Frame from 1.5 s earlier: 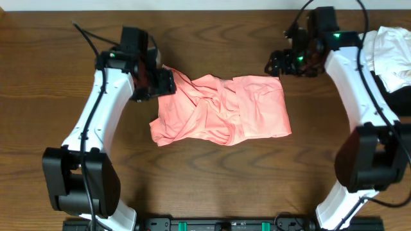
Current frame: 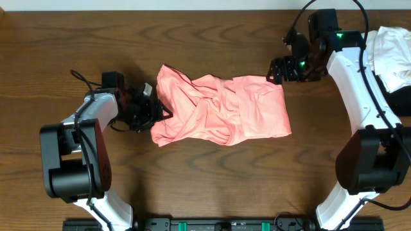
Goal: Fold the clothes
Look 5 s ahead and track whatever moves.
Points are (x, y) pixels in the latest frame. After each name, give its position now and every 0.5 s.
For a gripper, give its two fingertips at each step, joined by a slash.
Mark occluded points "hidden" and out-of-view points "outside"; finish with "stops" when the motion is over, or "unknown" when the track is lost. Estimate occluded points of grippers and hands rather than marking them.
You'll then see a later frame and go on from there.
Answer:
pink shirt: (220, 108) (220, 108) (220, 108) (205, 108) (205, 109) (220, 110) (226, 110) (229, 110) (232, 109) (235, 109) (238, 110)
robot's left gripper: (159, 123)/(173, 116) (170, 116)/(175, 113) (165, 115)/(165, 114) (139, 109)/(140, 108) (155, 103)/(155, 103) (204, 99)/(205, 99) (234, 94)/(235, 94) (251, 96)/(251, 96) (267, 97)/(268, 97) (276, 93)/(277, 93) (290, 98)/(290, 98)
robot's right gripper: (268, 78)/(293, 76) (268, 78)/(293, 76) (267, 78)/(293, 76) (268, 80)/(293, 78) (266, 80)/(291, 78) (266, 82)/(291, 80) (267, 82)/(292, 80) (279, 76)/(305, 76) (297, 72)/(324, 75) stops

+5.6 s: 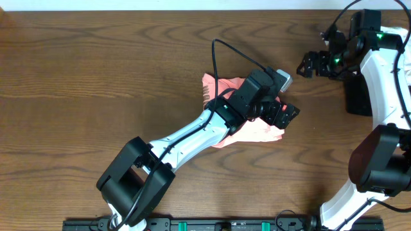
robot's left gripper: (274, 94)/(298, 110) (230, 59)/(260, 71) (177, 63)/(207, 64) (177, 64)/(207, 66) (176, 65)/(206, 67) (176, 66)/(206, 68) (176, 66)/(206, 68) (176, 66)/(206, 68) (176, 69)/(206, 70) (174, 84)/(204, 85) (191, 106)/(216, 106)
robot's right gripper: (298, 70)/(326, 73) (288, 70)/(314, 64) (248, 89)/(265, 69) (245, 100)/(256, 86) (244, 96)/(253, 85) (243, 99)/(251, 89) (246, 97)/(250, 91) (254, 75)/(254, 75) (266, 66)/(292, 61) (262, 82)/(288, 79) (262, 88)/(286, 90)

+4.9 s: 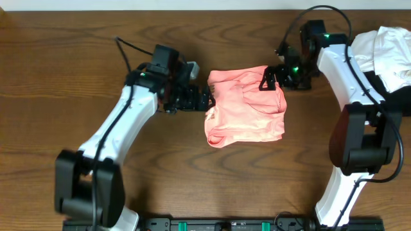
pink shirt: (245, 107) (245, 107) (242, 107) (230, 107) (226, 107) (228, 100) (254, 76) (291, 31) (339, 24) (387, 17) (388, 32)
robot's left gripper: (189, 104)/(215, 104) (194, 107)/(218, 108) (175, 94)/(198, 91) (151, 81)/(174, 76) stops
robot's right gripper: (261, 88)/(285, 89) (270, 93)/(293, 98) (266, 104)/(287, 111) (250, 107)/(264, 112) (251, 113)/(251, 113) (254, 91)/(254, 91) (266, 61)/(266, 61) (311, 10)/(311, 10) outside outside outside

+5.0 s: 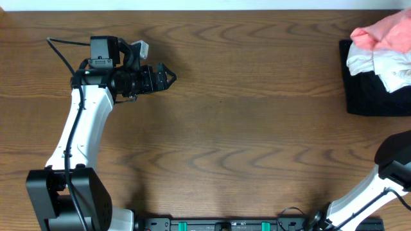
pink shirt: (388, 32) (389, 46) (389, 52) stops
robot's left gripper: (150, 82)/(174, 77) (150, 82)/(174, 77) (150, 82)/(174, 77) (150, 82)/(174, 77) (150, 82)/(174, 77) (150, 82)/(174, 77) (139, 71)/(167, 69) (91, 60)/(135, 67) (103, 105)/(142, 109) (108, 119)/(145, 122) (115, 129)/(148, 130)
robot's right gripper: outside outside outside outside (340, 4)/(375, 7) (330, 11)/(367, 12) stops

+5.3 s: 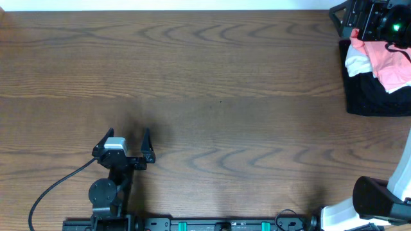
robot's right gripper: (330, 11)/(368, 12) (330, 11)/(368, 12) (330, 11)/(368, 12) (344, 24)/(394, 21) (331, 89)/(379, 84) (310, 121)/(350, 118) (306, 127)/(342, 127) stops

